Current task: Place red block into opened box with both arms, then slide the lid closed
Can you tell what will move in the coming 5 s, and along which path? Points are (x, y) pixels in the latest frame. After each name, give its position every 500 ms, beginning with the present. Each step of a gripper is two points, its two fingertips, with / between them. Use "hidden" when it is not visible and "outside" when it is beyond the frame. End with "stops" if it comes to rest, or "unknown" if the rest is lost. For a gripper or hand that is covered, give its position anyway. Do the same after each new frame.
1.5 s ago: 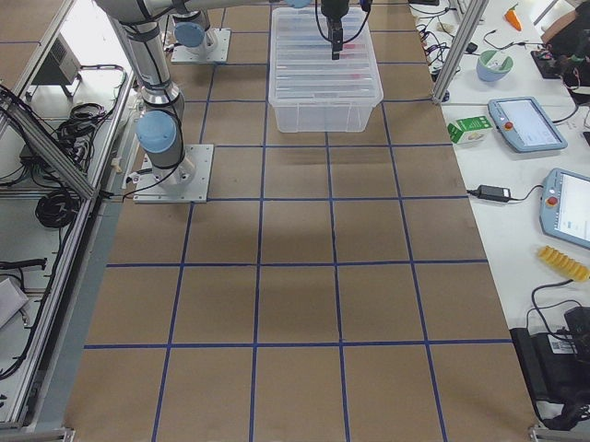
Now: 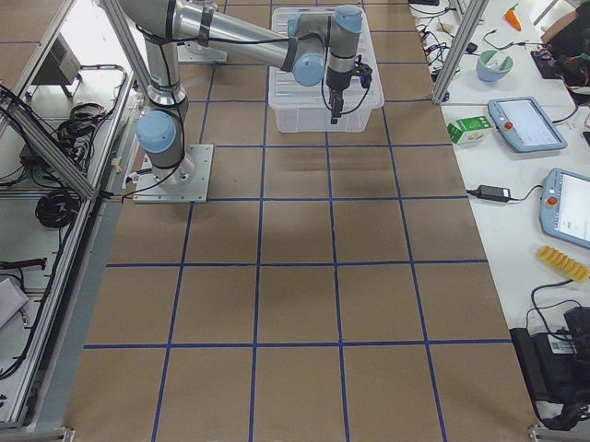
clear plastic box lid: (324, 57) (325, 72) (326, 81) (327, 86) (327, 91) stops
robot's left gripper: outside outside/(319, 5) (319, 10)/(317, 19) (317, 19)/(317, 26) (320, 13)/(320, 17) outside outside (314, 15)/(314, 19) (310, 32)/(310, 36) (307, 40)/(307, 45) (305, 45)/(305, 49)
robot's right gripper: (332, 108)/(334, 125) (335, 124)/(336, 141) (336, 138)/(336, 157) (337, 142)/(337, 161) (336, 144)/(337, 162) (340, 137)/(340, 156) (339, 83)/(340, 104) (328, 53)/(329, 72) stops

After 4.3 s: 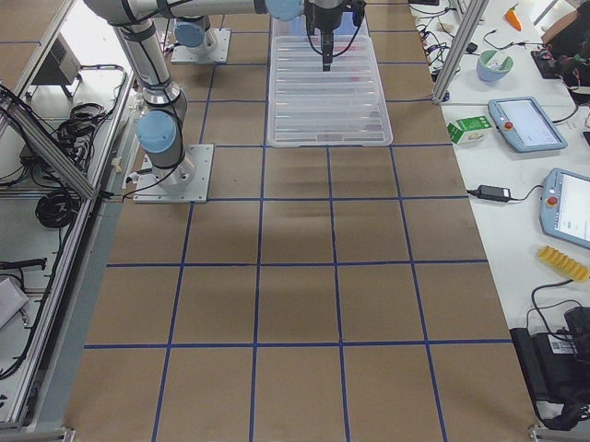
clear plastic box lid: (327, 91) (327, 91) (327, 91) (327, 91) (327, 91) (327, 91) (327, 91) (327, 88) (326, 84) (325, 69) (324, 60)
robot's left gripper: (308, 39)/(308, 43) (305, 44)/(306, 48) (305, 45)/(306, 50) (311, 29)/(312, 41) outside/(319, 7) outside outside stops
robot's right gripper: (326, 51)/(327, 70) (326, 51)/(327, 70) (326, 51)/(327, 70) (327, 53)/(327, 72) (334, 76)/(334, 97) (325, 124)/(328, 148) (318, 155)/(320, 178) (319, 154)/(321, 177) (321, 142)/(323, 164) (322, 123)/(324, 143) (322, 111)/(323, 130)

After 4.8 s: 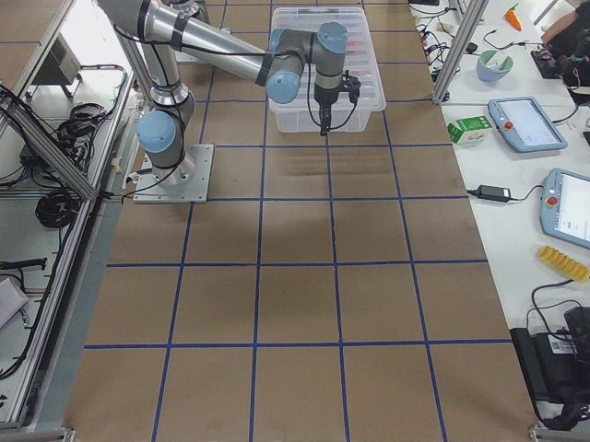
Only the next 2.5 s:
robot's right gripper: (322, 115)/(324, 134) (321, 110)/(323, 128) (321, 107)/(323, 126) (326, 102)/(329, 121) (330, 76)/(334, 94) (324, 52)/(325, 69)

